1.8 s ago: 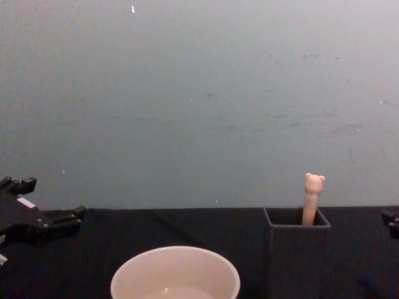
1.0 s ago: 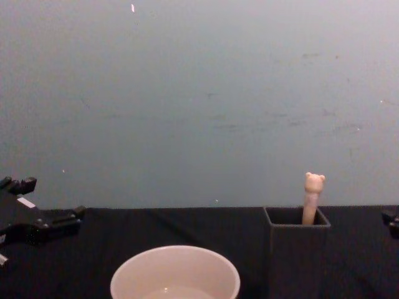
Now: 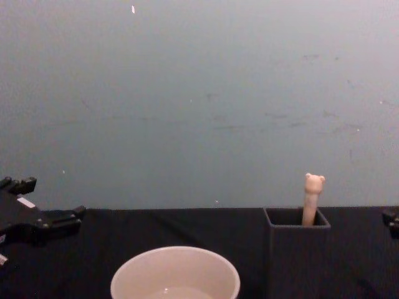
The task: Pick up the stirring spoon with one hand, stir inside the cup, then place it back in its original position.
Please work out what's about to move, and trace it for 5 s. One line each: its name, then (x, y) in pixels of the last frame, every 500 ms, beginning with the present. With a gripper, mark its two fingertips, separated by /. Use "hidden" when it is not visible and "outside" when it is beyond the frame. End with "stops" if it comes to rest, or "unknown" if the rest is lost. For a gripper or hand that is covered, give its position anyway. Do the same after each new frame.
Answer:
spoon with bear-shaped handle: (305, 240) (305, 240) (305, 240) (305, 240) (305, 240) (305, 240) (305, 240) (305, 240) (304, 240) (304, 228) (306, 185)
robot's right gripper: (390, 217)/outside (389, 217)/outside (361, 195)/outside (329, 195)/(359, 176) (299, 201)/(324, 181) (291, 203)/(316, 183) (287, 201)/(312, 182) (289, 199)/(310, 183) (296, 194)/(305, 187) (299, 189)/(305, 184) (303, 131)/(309, 128)

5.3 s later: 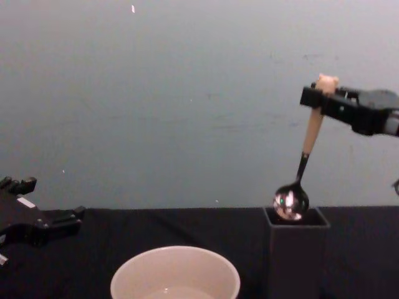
spoon with bear-shaped handle: (307, 149) (273, 134) (221, 150) (188, 192) (178, 228) (182, 246) (189, 250) (188, 258) (170, 253) (179, 252) (195, 253)
robot's right gripper: (307, 94)/(313, 91) (283, 57)/(289, 54) (214, 88)/(220, 84) (174, 141)/(180, 135) (164, 184)/(170, 176) (164, 201)/(170, 193) (185, 199)/(191, 191) (182, 205)/(188, 197) (153, 203)/(160, 195) (167, 193)/(173, 186) (189, 197)/(195, 190)

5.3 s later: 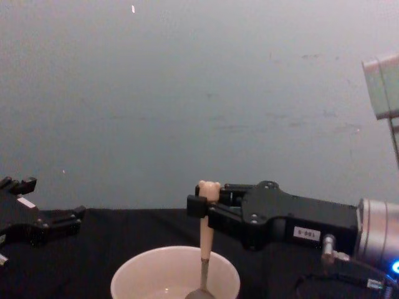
spoon with bear-shaped handle: (205, 254) (179, 257) (179, 249) (198, 245) (206, 254) (187, 261) (173, 253) (188, 245) (203, 252) (181, 268) (182, 250)
robot's right gripper: (193, 203)/(199, 196) (161, 215)/(168, 206) (166, 196)/(172, 189) (181, 194)/(187, 187) (201, 202)/(207, 194) (170, 212)/(176, 203) (156, 199)/(163, 191) (176, 194)/(183, 187) (193, 203)/(199, 196) (168, 219)/(174, 210) (155, 201)/(162, 193)

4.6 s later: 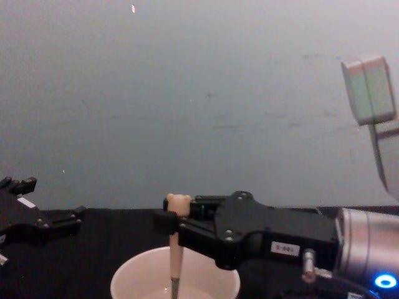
spoon with bear-shaped handle: (175, 272) (184, 245) (192, 219) (200, 192) (234, 144) (270, 131) (292, 150) (298, 186) (297, 225) (297, 238) (295, 237)
robot's right gripper: (161, 219)/(168, 210) (160, 198)/(167, 190) (176, 193)/(183, 186) (189, 140)/(196, 134) (224, 87)/(230, 81) (267, 78)/(273, 73) (289, 96)/(295, 91) (290, 135)/(296, 130) (286, 175)/(293, 171) (286, 190)/(293, 185) (284, 189)/(293, 183)

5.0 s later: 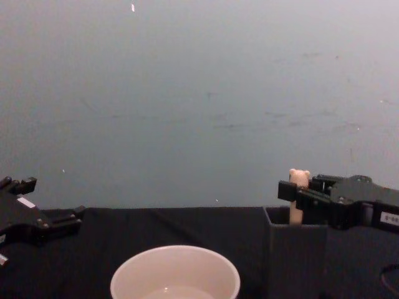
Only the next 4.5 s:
spoon with bear-shaped handle: (295, 237) (287, 242) stops
robot's right gripper: (284, 189)/(293, 183) (276, 193)/(298, 177) (273, 195)/(302, 174) (306, 118)/(344, 104) (337, 194)/(381, 181) (334, 211)/(378, 198) (334, 208)/(377, 195) stops

